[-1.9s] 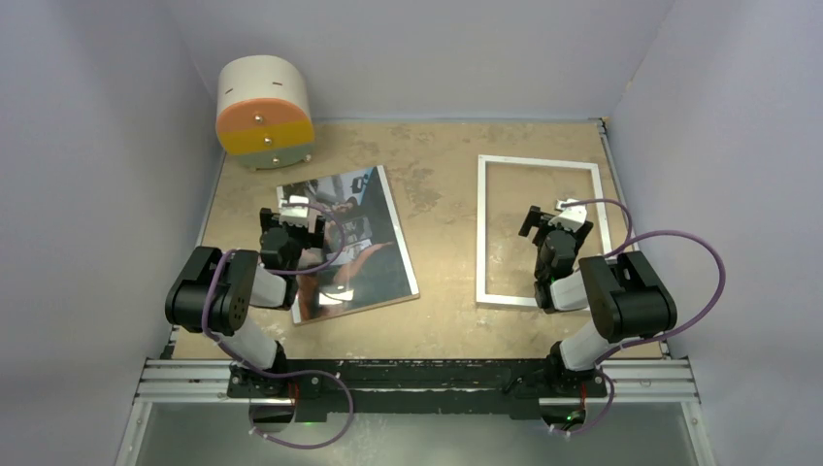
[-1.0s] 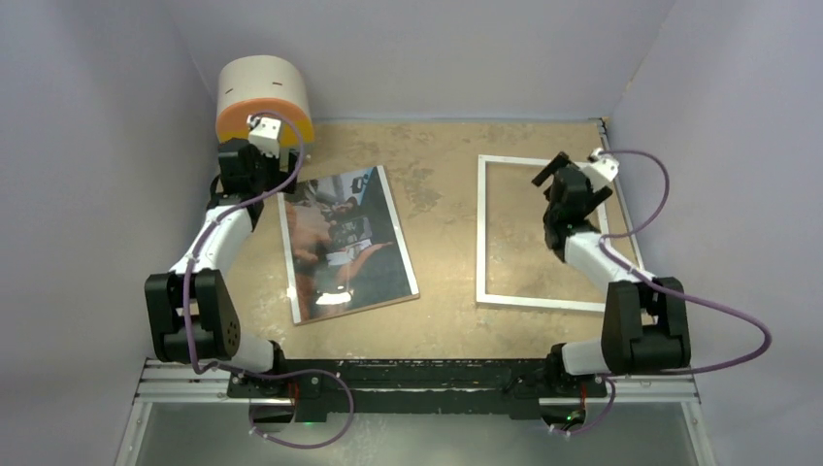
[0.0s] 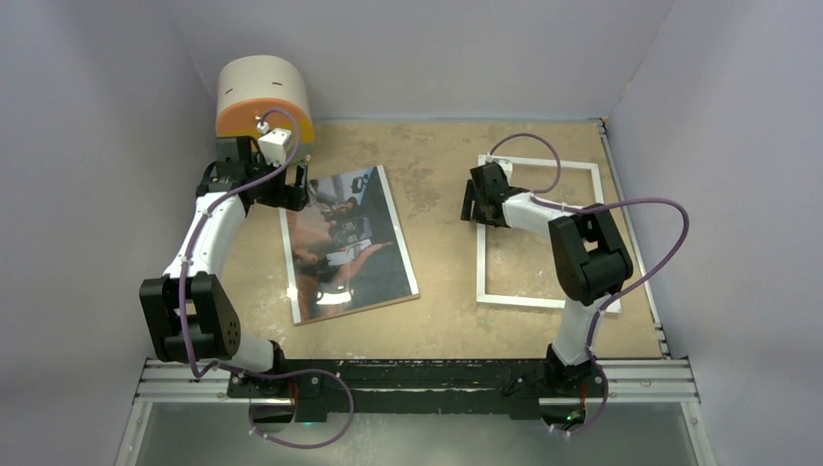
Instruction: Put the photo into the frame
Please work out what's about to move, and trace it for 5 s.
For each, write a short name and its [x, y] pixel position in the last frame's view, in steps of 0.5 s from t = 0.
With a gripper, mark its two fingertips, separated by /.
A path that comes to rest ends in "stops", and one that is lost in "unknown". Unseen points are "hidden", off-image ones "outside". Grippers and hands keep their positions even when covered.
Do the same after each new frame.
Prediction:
white wooden picture frame: [543, 232] [536, 237] [487, 231] [441, 212] [405, 210] [416, 204] [439, 202] [461, 201] [464, 206] [461, 212] [457, 222]
photo print: [346, 242] [346, 242] [346, 242] [346, 242] [346, 242] [346, 242] [346, 242] [346, 242] [342, 243] [335, 239] [330, 235]
clear plastic sheet: [346, 242] [346, 242] [346, 242] [346, 242] [346, 242] [346, 242] [346, 242] [346, 242] [342, 243] [335, 239] [330, 235]
brown backing board: [346, 243] [346, 243] [346, 243] [346, 243] [346, 243] [346, 243] [346, 243] [346, 243] [342, 245] [335, 240] [330, 236]
robot's left gripper: [273, 191]/[308, 199] [279, 198]/[313, 208] [288, 206]/[322, 218] [295, 194]/[329, 208] [306, 182]/[340, 199] [349, 150]/[381, 175] [399, 145]/[427, 176] [404, 146]/[431, 178] [395, 173]/[418, 206] [366, 187]/[389, 216] [358, 199]/[380, 227]
robot's right gripper: [470, 216]/[497, 220] [471, 218]/[478, 219] [423, 214]/[430, 215] [391, 174]/[397, 178] [372, 162]/[376, 167] [401, 146]/[404, 156] [423, 138]/[437, 154] [457, 144]/[472, 149] [495, 168]/[504, 169] [501, 173]/[510, 173] [509, 194]/[517, 193]

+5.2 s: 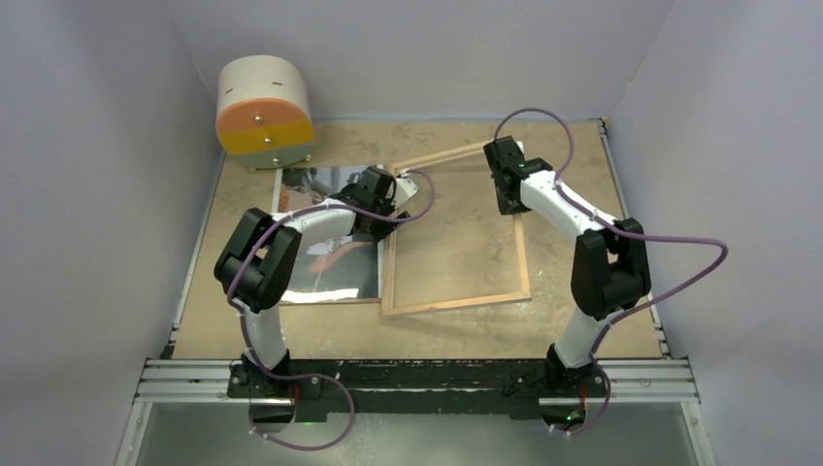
white wooden picture frame: [455, 228] [454, 236] [456, 242] [472, 243] stops
photo print: [329, 233] [327, 232] [325, 230] [321, 230] [321, 230] [321, 230] [321, 230] [322, 238] [324, 261] [322, 269] [321, 269]
clear plastic sheet: [329, 233] [327, 232] [325, 230] [321, 230] [321, 230] [321, 230] [321, 230] [322, 238] [324, 261] [322, 269] [321, 269]
brown backing board: [329, 234] [327, 233] [325, 232] [321, 232] [321, 232] [321, 232] [321, 232] [321, 238] [320, 254] [320, 261] [320, 261]
robot's left gripper: [360, 200]/[382, 228] [357, 198]/[379, 226] [362, 205]/[383, 234] [378, 209]/[398, 239] [307, 185]/[335, 210] [227, 214]/[260, 229] [214, 222]/[247, 234] [231, 215]/[261, 229] [232, 234]/[261, 253] [218, 223]/[250, 241] [229, 250]/[258, 268]
robot's right gripper: [513, 211]/[521, 209] [510, 230]/[518, 229] [498, 225]/[517, 224] [521, 218]/[546, 224] [451, 157]/[483, 163] [366, 178]/[393, 175] [363, 162]/[390, 161] [354, 166]/[379, 165] [343, 185]/[370, 182] [365, 197]/[397, 195] [374, 241]/[405, 241]

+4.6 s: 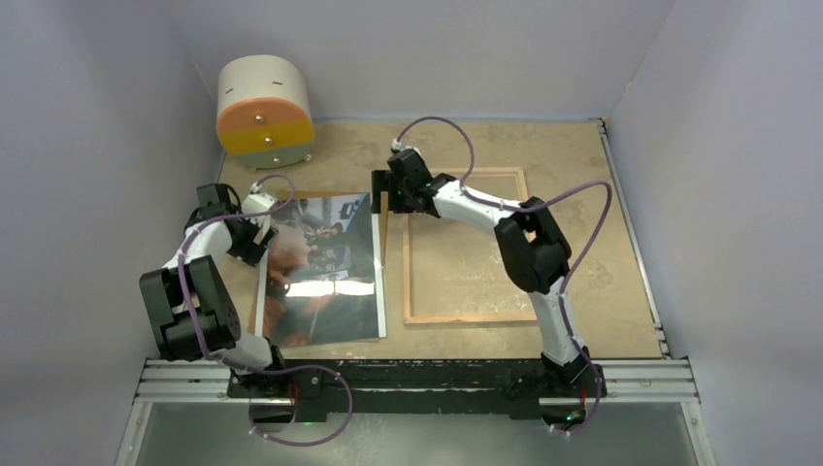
clear plastic sheet: [321, 269] [321, 269] [321, 269] [321, 269] [324, 268] [325, 267] [325, 266] [325, 265] [362, 238] [443, 230] [462, 237]
robot's left gripper: [225, 240]/[256, 258] [230, 250]/[259, 268] [231, 250]/[260, 268] [231, 250]/[260, 267] [236, 247]/[264, 266] [235, 247]/[264, 266] [235, 247]/[264, 266] [236, 249]/[264, 267] [233, 202]/[266, 225] [349, 200]/[373, 227] [391, 205]/[414, 228]
robot's right gripper: [373, 208]/[405, 207] [371, 241]/[404, 239] [358, 251]/[386, 247] [368, 257]/[396, 256] [365, 270]/[388, 272] [366, 268]/[386, 271] [353, 261]/[373, 267] [366, 270]/[368, 271] [420, 228]/[420, 228] [493, 226]/[493, 226] [516, 236]/[516, 236]

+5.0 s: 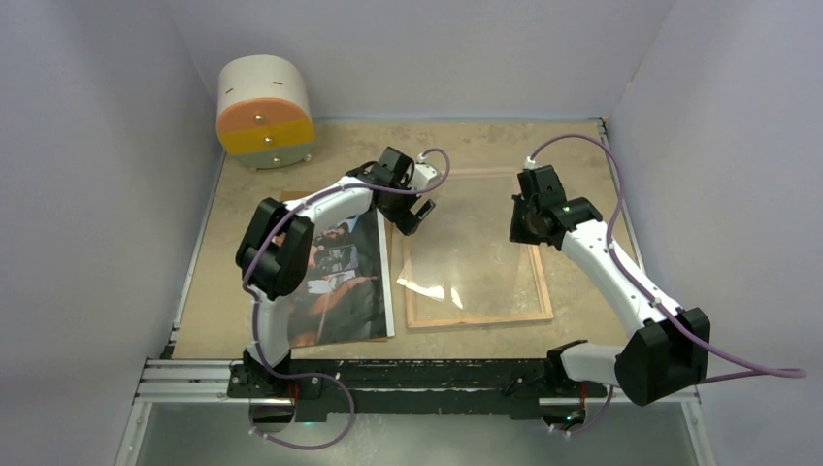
white wooden picture frame: [473, 246] [467, 246] [452, 259] stops
photo print: [329, 268] [329, 268] [308, 264] stops
clear plastic sheet: [463, 238] [460, 242] [450, 251] [451, 250] [452, 252] [453, 256] [453, 257] [453, 257] [454, 255] [457, 252] [457, 248]
robot's left gripper: [392, 207]/[414, 229] [401, 217]/[409, 224] [400, 212]/[407, 220] [357, 184]/[376, 200] [370, 232]/[383, 249] [371, 237]/[382, 253] [371, 237]/[382, 253] [372, 238]/[382, 253] [374, 242]/[383, 257] stops
robot's right gripper: [516, 237]/[516, 237] [507, 244]/[507, 244] [496, 251]/[496, 251] [492, 246]/[492, 246] [497, 248]/[497, 248] [497, 262]/[508, 266] [490, 251]/[504, 260] [490, 240]/[500, 248] [493, 236]/[493, 236] stops

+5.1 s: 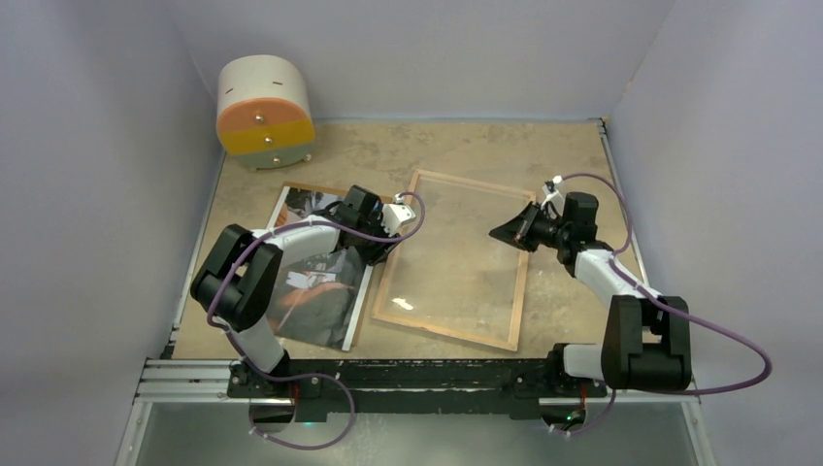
robot's left gripper: [378, 246]/[386, 259] [377, 246]/[385, 258] [375, 245]/[383, 256] [362, 238]/[371, 247] [354, 234]/[364, 242] [356, 235]/[366, 244] stops
robot's right gripper: [489, 233]/[489, 233] [485, 235]/[485, 235] [484, 228]/[484, 228] [487, 211]/[487, 211] [481, 233]/[481, 233] [481, 249]/[481, 249] [485, 244]/[485, 244] [488, 248]/[488, 248] stops

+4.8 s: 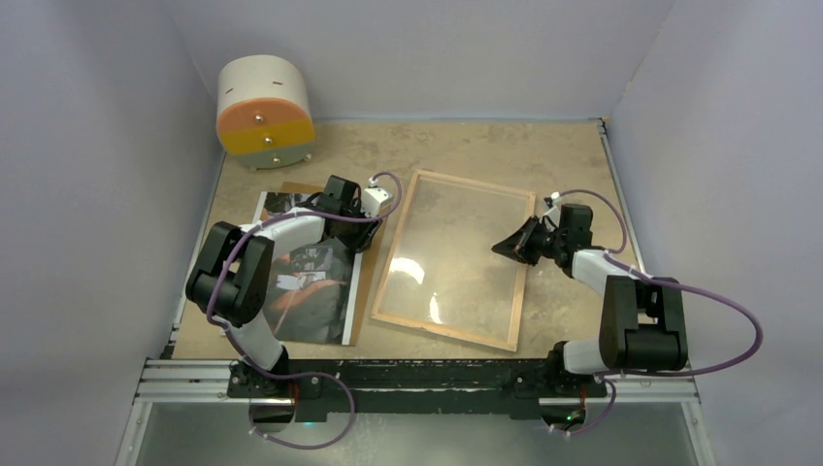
clear plastic sheet: [457, 257] [457, 257] [455, 259] [454, 261] [454, 261] [453, 260] [451, 256] [450, 251] [449, 247] stops
robot's left gripper: [360, 238]/[369, 246] [362, 238]/[371, 246] [370, 239]/[379, 248] [372, 238]/[380, 247] [373, 239]/[381, 248] [377, 243]/[384, 250] stops
robot's right gripper: [493, 247]/[493, 247] [494, 249]/[494, 249] [489, 247]/[489, 247] [488, 253]/[488, 253] [489, 256]/[489, 256] [488, 255]/[488, 255] [485, 246]/[485, 246] [481, 238]/[481, 238] [481, 230]/[481, 230] [472, 237]/[472, 237] [472, 230]/[472, 230]

